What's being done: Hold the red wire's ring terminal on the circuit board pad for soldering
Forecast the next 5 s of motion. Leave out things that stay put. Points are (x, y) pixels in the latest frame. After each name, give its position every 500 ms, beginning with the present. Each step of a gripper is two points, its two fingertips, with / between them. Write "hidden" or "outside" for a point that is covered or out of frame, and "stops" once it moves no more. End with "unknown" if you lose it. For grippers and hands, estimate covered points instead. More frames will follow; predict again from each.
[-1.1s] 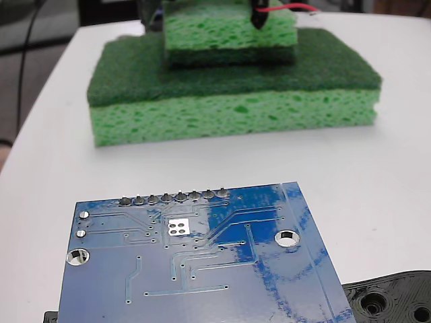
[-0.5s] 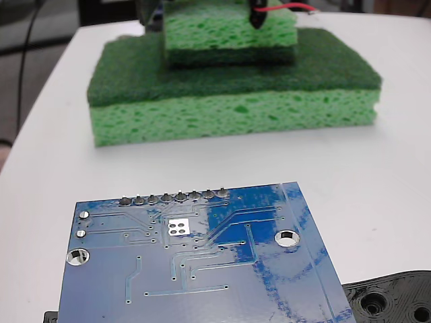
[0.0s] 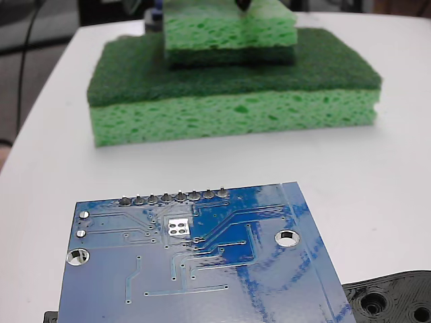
red wire with ring terminal: hidden hidden hidden hidden hidden (174, 139) (192, 151) (185, 157) (186, 167) (187, 175) (188, 177)
black robot gripper: (129, 13)/(244, 11) outside outside outside outside (2, 62)/(132, 104) (16, 71)/(151, 116) (9, 77)/(143, 122) (10, 86)/(144, 133) (10, 94)/(145, 141) (11, 97)/(147, 144)

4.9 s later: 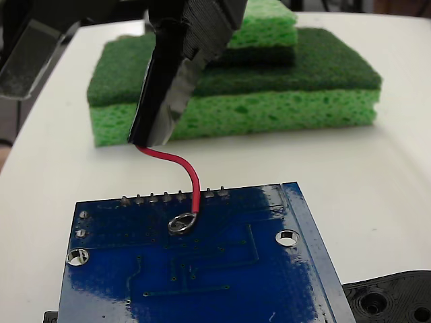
red wire with ring terminal: (188, 177) (188, 177) (189, 178) (190, 178) (190, 171) (188, 142) hidden hidden hidden hidden hidden
soldering iron: hidden (303, 183) (303, 194) (304, 191) (301, 183) hidden hidden hidden hidden hidden hidden
black robot gripper: (11, 97)/(147, 144) (11, 97)/(147, 144) (12, 96)/(148, 143) (12, 96)/(149, 143) (11, 92)/(148, 138) (5, 69)/(145, 111) outside outside outside outside (160, 21)/(273, 18)

